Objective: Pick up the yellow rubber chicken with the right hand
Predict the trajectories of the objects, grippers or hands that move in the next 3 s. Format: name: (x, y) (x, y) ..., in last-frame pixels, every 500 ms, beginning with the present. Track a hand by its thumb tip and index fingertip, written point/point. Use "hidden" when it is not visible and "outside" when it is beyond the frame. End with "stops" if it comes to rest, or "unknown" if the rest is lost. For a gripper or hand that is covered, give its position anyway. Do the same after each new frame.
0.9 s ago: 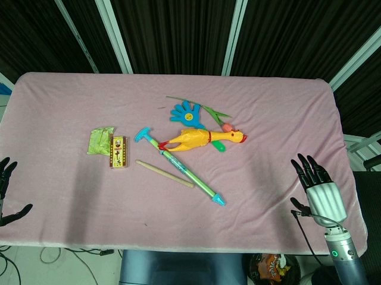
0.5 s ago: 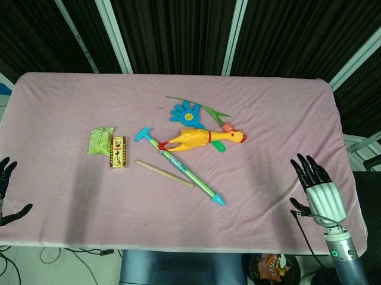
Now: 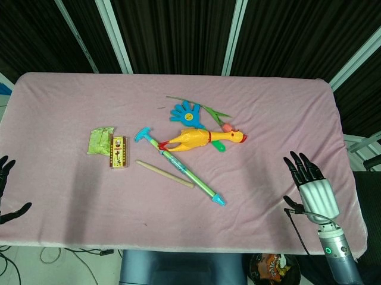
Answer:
yellow rubber chicken: (201, 138) (201, 138) (201, 138) (201, 139) (194, 145) (206, 135) (285, 163)
right robot hand: (285, 197)/(285, 158) (238, 182)/(227, 144) (208, 163)/(193, 128) (197, 150)/(184, 122) (185, 148)/(176, 132) (199, 138)/(190, 120) (279, 169)/(275, 147)

